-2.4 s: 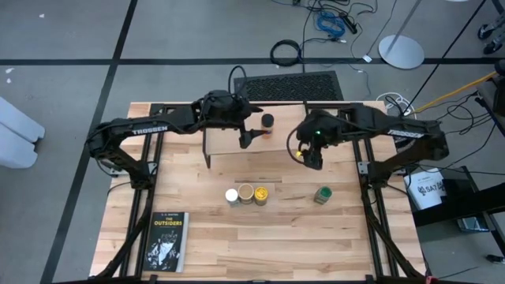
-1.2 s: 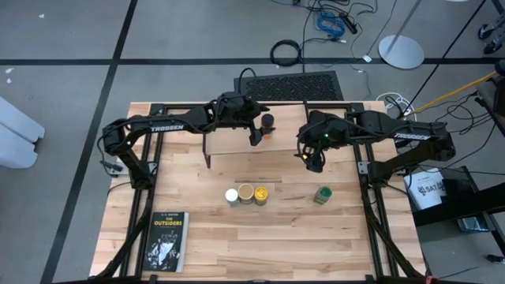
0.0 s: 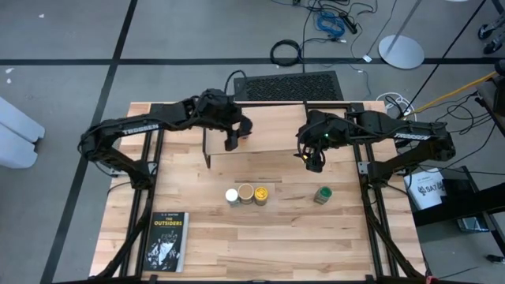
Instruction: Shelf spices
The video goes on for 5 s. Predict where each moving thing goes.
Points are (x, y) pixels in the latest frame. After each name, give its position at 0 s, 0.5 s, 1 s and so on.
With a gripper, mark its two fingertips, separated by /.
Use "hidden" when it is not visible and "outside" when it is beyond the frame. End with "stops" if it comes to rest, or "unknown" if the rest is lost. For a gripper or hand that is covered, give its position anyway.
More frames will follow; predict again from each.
black-capped orange spice bottle: (245, 129) (240, 125) (235, 124) (235, 119) (235, 123) stops
robot's left gripper: (249, 121)/(250, 132) (244, 117)/(245, 128) (239, 113)/(240, 124) (240, 110)/(240, 120) (239, 114)/(239, 124) (239, 113)/(239, 124) (238, 109)/(239, 124) (222, 97)/(225, 113) (230, 128)/(229, 148) stops
robot's right gripper: (294, 154)/(296, 137) (295, 155)/(297, 138) (295, 160)/(297, 143) (295, 164)/(296, 146) (295, 164)/(296, 146) (294, 164)/(295, 146) (294, 164)/(295, 146) (310, 167)/(312, 150) (325, 191)/(331, 174) (324, 198)/(330, 180) (322, 201)/(330, 183)

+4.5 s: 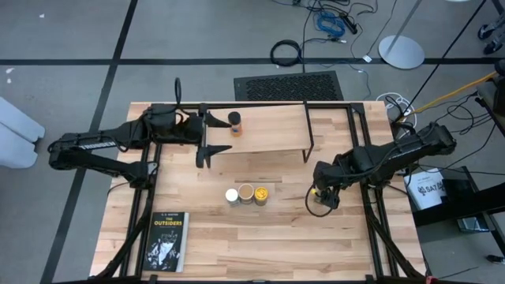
green-capped spice jar: (323, 195) hidden hidden hidden hidden hidden (292, 172) (276, 145) (272, 122) (277, 121) (297, 108)
robot's right gripper: (324, 198)/(330, 180) (322, 201)/(330, 183) (321, 204)/(328, 186) (322, 203)/(326, 188) (323, 200)/(326, 190) (318, 197)/(321, 187) (300, 172)/(302, 161) (274, 141)/(274, 131) (278, 124)/(278, 113) (282, 122)/(283, 111) (308, 112)/(311, 100)

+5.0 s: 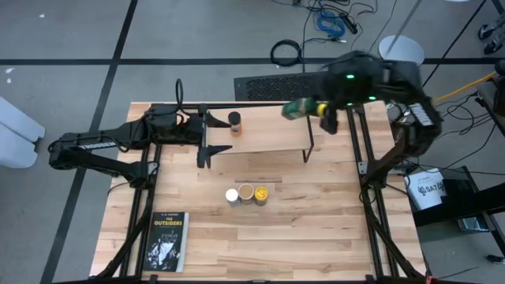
green-capped spice jar: (297, 108) (286, 106) (274, 116) (270, 120) (269, 122) stops
robot's left gripper: (232, 126)/(232, 146) (232, 123)/(233, 143) (245, 116)/(247, 136) (258, 113)/(261, 137) (264, 109)/(269, 132) (265, 114)/(268, 132) (267, 116)/(269, 132) stops
robot's right gripper: (306, 112)/(309, 100) (300, 106)/(302, 94) (278, 121)/(279, 108) (277, 123)/(277, 110) (274, 128)/(274, 115) (273, 130)/(273, 117) (273, 130)/(273, 117) (273, 130)/(273, 117) (270, 128)/(270, 108) (285, 111)/(288, 87) (294, 126)/(295, 108)

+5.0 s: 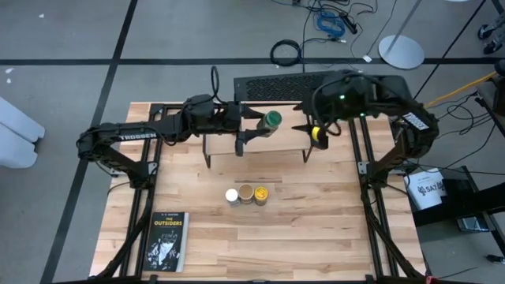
green-capped spice jar: (269, 124) (265, 115) (261, 107) (263, 111) (266, 118) (270, 121) (270, 121) (272, 122) (272, 126) (273, 131) (273, 133)
robot's left gripper: (268, 117)/(269, 129) (266, 110)/(267, 122) (258, 100)/(261, 110) (263, 111)/(263, 123) (265, 112)/(265, 124) (269, 114)/(269, 127) (269, 115)/(269, 127) (268, 113)/(267, 131) (259, 106)/(258, 126) (265, 118)/(265, 136) (270, 122)/(270, 140)
robot's right gripper: (293, 126)/(294, 110) (286, 123)/(288, 112) (294, 128)/(296, 117) (280, 118)/(283, 103) (277, 125)/(280, 102) (269, 129)/(270, 106) (270, 122)/(271, 109) (272, 123)/(273, 111) (275, 125)/(276, 113) (272, 133)/(272, 122) (272, 134)/(271, 123)

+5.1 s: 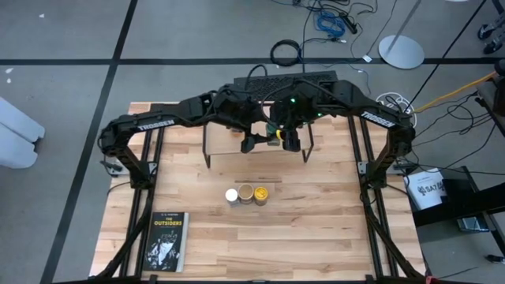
green-capped spice jar: (273, 133) (274, 133) (274, 133) (270, 130) (259, 118) (256, 115) (256, 114) (256, 115) (252, 108) (227, 108) (217, 123)
robot's left gripper: (271, 122)/(271, 140) (272, 125)/(272, 138) (273, 126)/(273, 137) (271, 128)/(270, 139) (257, 109)/(257, 120) (254, 110)/(255, 121) (255, 109)/(255, 120) (254, 110)/(255, 121) (252, 107)/(253, 117) (221, 98)/(222, 110) (216, 119)/(217, 129)
robot's right gripper: (272, 134)/(272, 123) (272, 134)/(272, 123) (272, 135)/(272, 122) (276, 125)/(276, 103) (309, 134)/(311, 111) (304, 165)/(306, 144) (297, 175)/(298, 154) stops

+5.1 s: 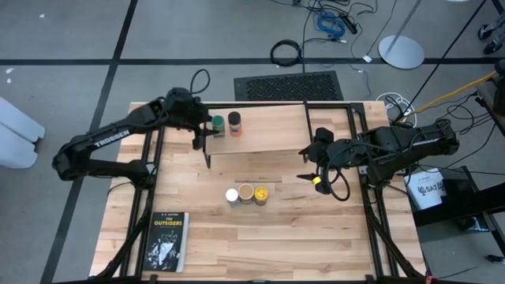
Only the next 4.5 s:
robot's left gripper: (217, 121)/(218, 131) (218, 121)/(219, 132) (220, 121)/(222, 132) (221, 116)/(222, 127) (211, 105)/(215, 120) (188, 100)/(192, 116) (201, 143)/(198, 158) (217, 179)/(217, 195) (230, 188)/(234, 206) (233, 185)/(238, 204)
robot's right gripper: (298, 175)/(299, 154) (298, 175)/(299, 154) (298, 175)/(299, 154) (298, 175)/(299, 154) (298, 175)/(299, 154) (293, 179)/(294, 158) (281, 183)/(281, 162) stops

